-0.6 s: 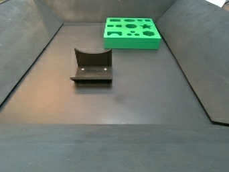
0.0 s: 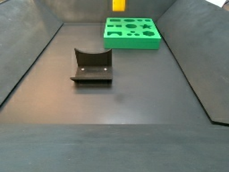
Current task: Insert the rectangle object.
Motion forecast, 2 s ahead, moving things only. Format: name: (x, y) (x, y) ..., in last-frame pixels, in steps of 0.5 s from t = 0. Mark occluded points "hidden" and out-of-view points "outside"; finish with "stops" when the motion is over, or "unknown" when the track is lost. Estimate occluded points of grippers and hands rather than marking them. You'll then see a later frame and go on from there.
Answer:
yellow rectangular block: (119, 4) (119, 9) (117, 9) (114, 9) (114, 9)

